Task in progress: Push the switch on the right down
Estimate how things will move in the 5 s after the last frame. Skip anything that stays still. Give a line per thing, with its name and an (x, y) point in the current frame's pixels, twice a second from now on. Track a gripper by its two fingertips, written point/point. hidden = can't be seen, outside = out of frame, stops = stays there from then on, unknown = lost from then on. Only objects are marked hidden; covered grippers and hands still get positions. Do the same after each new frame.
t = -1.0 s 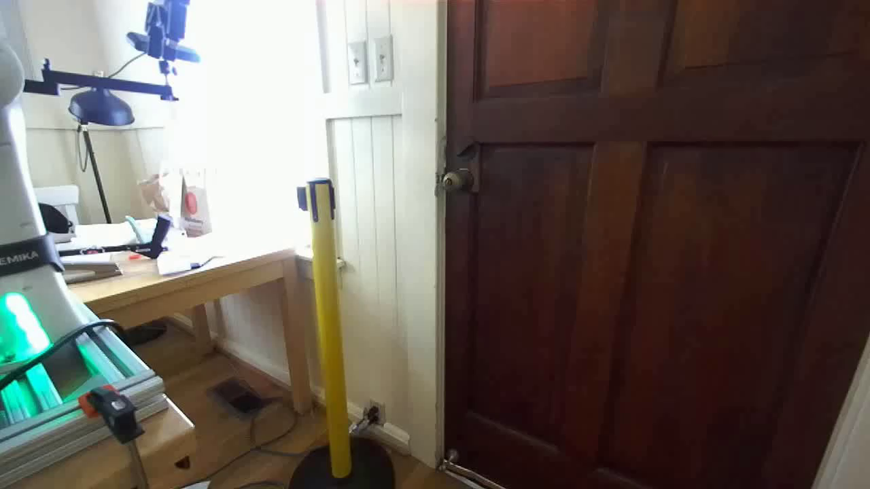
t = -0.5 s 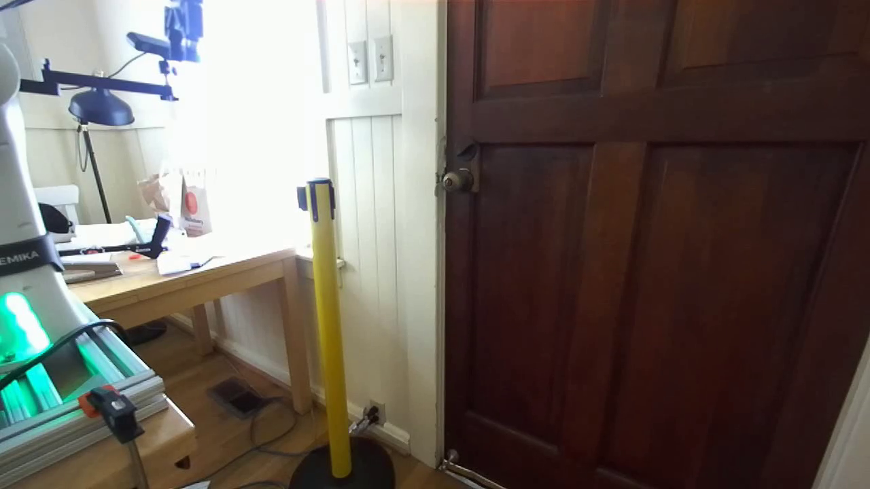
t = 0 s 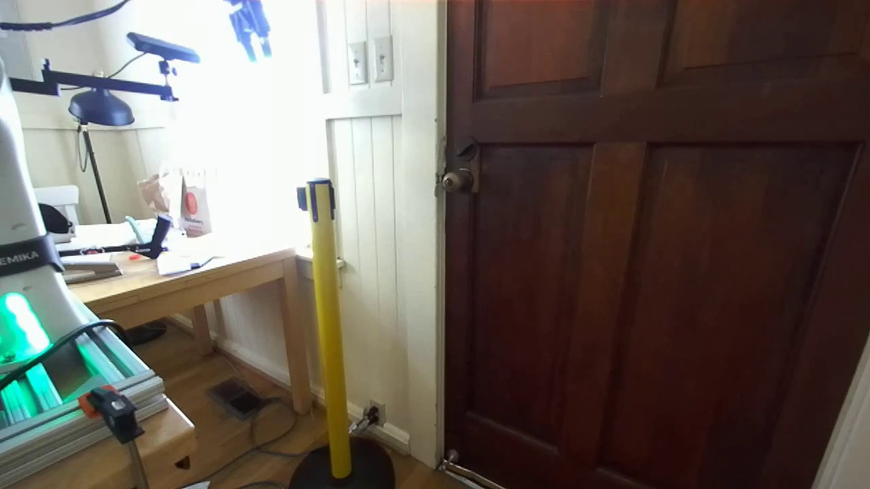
black robot gripper: (253, 60)/(268, 56) (301, 53)/(317, 45) (325, 50)/(347, 42) (327, 50)/(349, 43) (344, 54)/(366, 47) (355, 56)/(372, 50) (366, 57)/(377, 53) (376, 58)/(382, 56) (377, 60)/(382, 58) (377, 62)/(382, 60) (373, 71)/(379, 69)

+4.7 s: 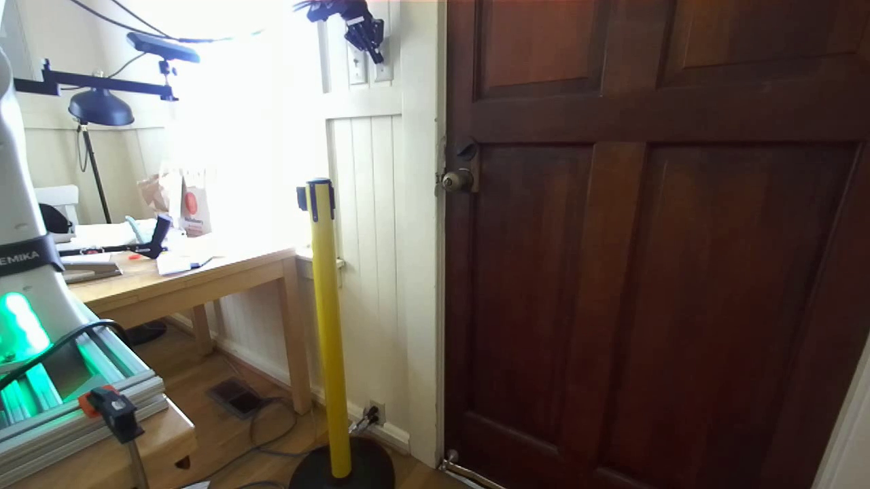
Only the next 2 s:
black robot gripper: (377, 62)/(382, 61) (370, 78)/(377, 76) (363, 93)/(372, 90) (343, 108)/(364, 104) (294, 48)/(315, 49)

